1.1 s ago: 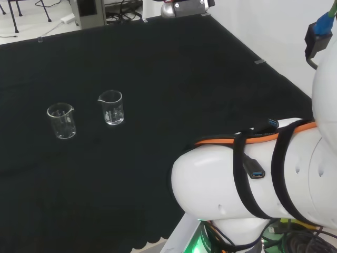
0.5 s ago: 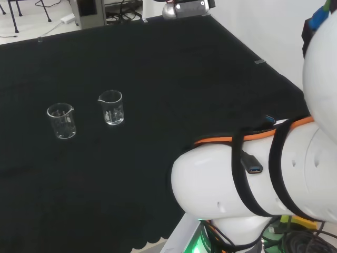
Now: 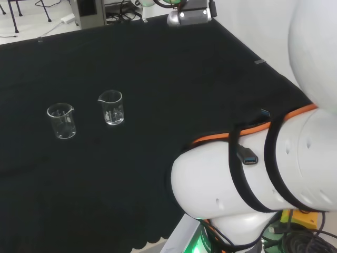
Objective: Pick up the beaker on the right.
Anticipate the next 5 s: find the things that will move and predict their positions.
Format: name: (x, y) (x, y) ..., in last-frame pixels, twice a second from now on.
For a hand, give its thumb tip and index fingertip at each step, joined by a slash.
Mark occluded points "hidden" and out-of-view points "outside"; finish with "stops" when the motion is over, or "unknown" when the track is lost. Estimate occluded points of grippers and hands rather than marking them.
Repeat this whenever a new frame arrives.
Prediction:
white five-fingered robot hand: (135, 2)/(143, 0) (134, 18)/(143, 0) (135, 46)/(140, 17) (140, 60)/(144, 32) (136, 71)/(136, 43) (129, 93)/(125, 67) (122, 108)/(115, 81) (119, 109)/(114, 82) (117, 108)/(113, 81) stops

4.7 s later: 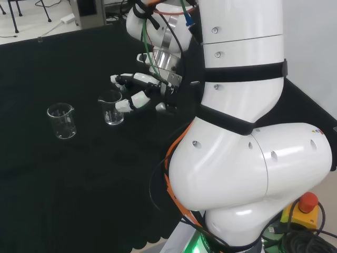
clear glass beaker: (112, 108) (112, 108) (112, 108) (112, 108) (112, 108) (112, 108) (111, 108) (111, 108) (111, 107) (113, 103) (111, 95)
white five-fingered robot hand: (117, 107)/(112, 79) (114, 109)/(109, 82) (112, 111)/(107, 85) (110, 112)/(105, 87) (108, 113)/(103, 88) (107, 113)/(102, 88) (105, 113)/(101, 88) (103, 114)/(99, 91) (103, 112)/(101, 95) (103, 107)/(105, 91) (101, 102)/(102, 83)

